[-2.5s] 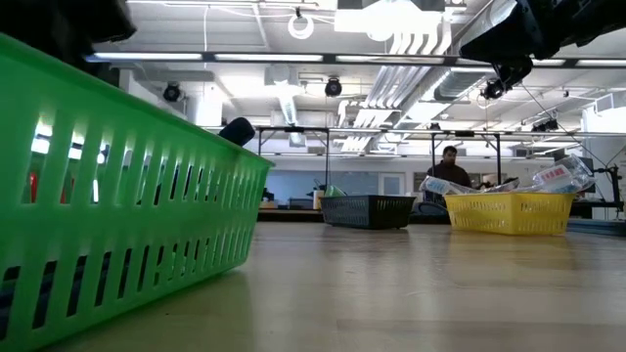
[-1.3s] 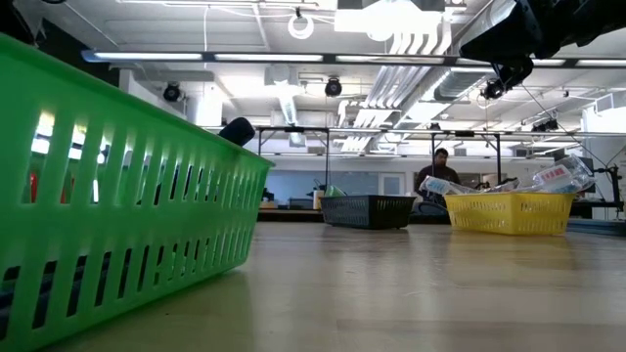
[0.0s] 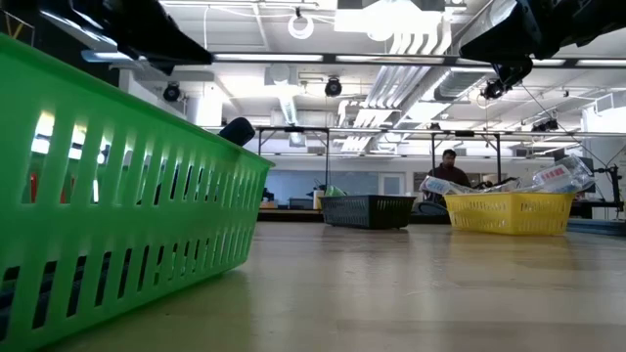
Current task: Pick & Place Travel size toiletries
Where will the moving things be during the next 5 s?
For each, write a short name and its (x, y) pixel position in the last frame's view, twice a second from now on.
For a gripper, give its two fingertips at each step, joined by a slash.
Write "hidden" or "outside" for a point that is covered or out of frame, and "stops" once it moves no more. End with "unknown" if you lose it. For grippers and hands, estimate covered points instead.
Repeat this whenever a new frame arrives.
robot's left gripper: (214, 58)/(214, 57) (225, 79)/(225, 78) (220, 91)/(220, 91) (194, 94)/(194, 93) (166, 66)/(165, 65) (147, 63)/(146, 62) (138, 62)/(137, 61) (150, 90)/(149, 89) (152, 100)/(151, 100) stops
robot's right gripper: (460, 54)/(460, 54) (459, 56)/(459, 56) (457, 58)/(457, 58) (457, 58)/(457, 58) (457, 58)/(457, 58) (457, 58)/(457, 58) (457, 58)/(457, 59) (456, 56)/(456, 56) outside outside outside

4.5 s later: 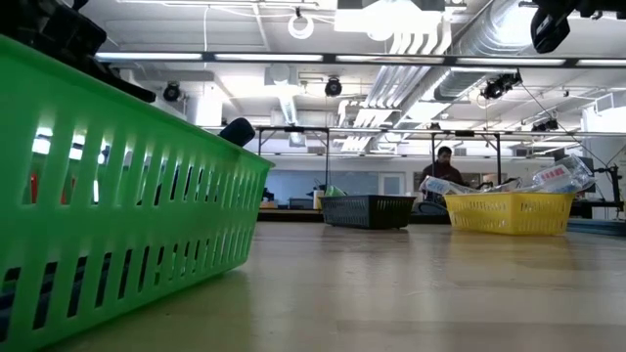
robot's right gripper: outside outside outside (516, 20)/(516, 20) (512, 64)/(512, 65) (512, 73)/(512, 74) stops

